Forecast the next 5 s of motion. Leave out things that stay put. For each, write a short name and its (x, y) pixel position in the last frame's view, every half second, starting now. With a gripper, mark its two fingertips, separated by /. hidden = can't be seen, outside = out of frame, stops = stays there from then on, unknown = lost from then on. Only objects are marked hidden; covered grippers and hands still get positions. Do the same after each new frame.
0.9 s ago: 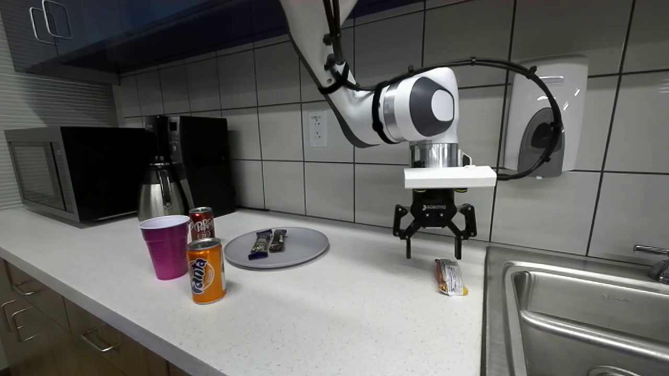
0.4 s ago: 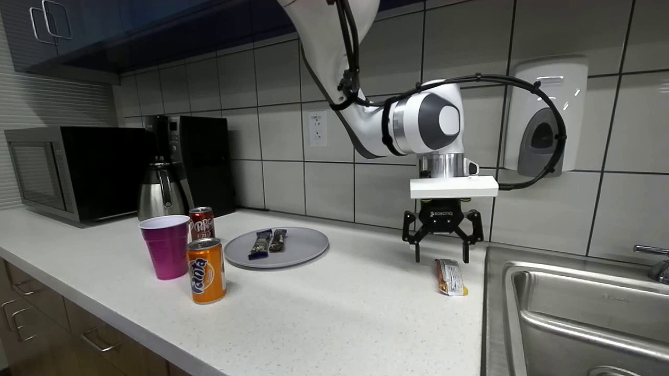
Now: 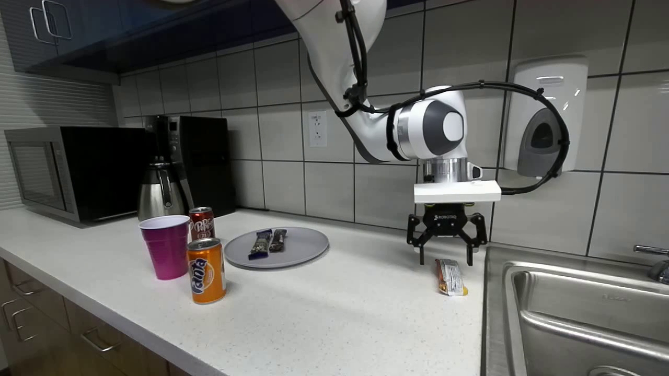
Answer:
silver and orange snack bar: (451, 277) (451, 277) (452, 277) (436, 267) (420, 258) (392, 249) (372, 243) (355, 237) (338, 232) (324, 228) (318, 229)
gripper: (468, 267)/(425, 267) (466, 271)/(433, 271) (460, 272)/(440, 272) (452, 267)/(433, 267) (431, 253)/(413, 253) (403, 245)/(387, 246) (378, 237)/(363, 239) (362, 230)/(348, 233) (347, 227)/(333, 230) (332, 223)/(319, 227) (326, 224)/(312, 227)

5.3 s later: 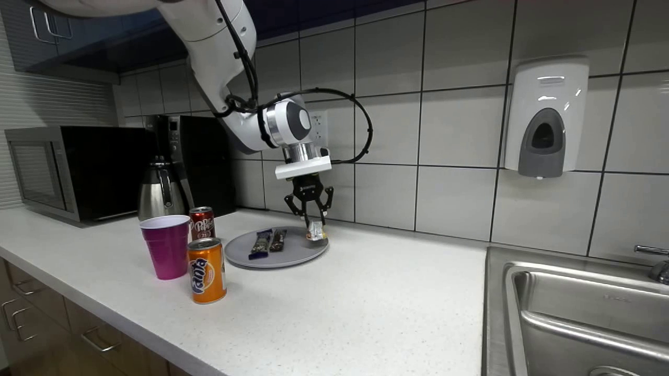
silver and orange snack bar: (316, 230) (311, 235) (306, 239) stops
gripper: (323, 225)/(310, 228) (320, 230)/(307, 233) (317, 234)/(301, 237) (325, 227)/(295, 233) (332, 220)/(302, 226) (345, 212)/(314, 218) (363, 212)/(330, 218) (380, 212)/(344, 217) (393, 207)/(354, 212) (407, 201)/(363, 206) (417, 199)/(369, 204)

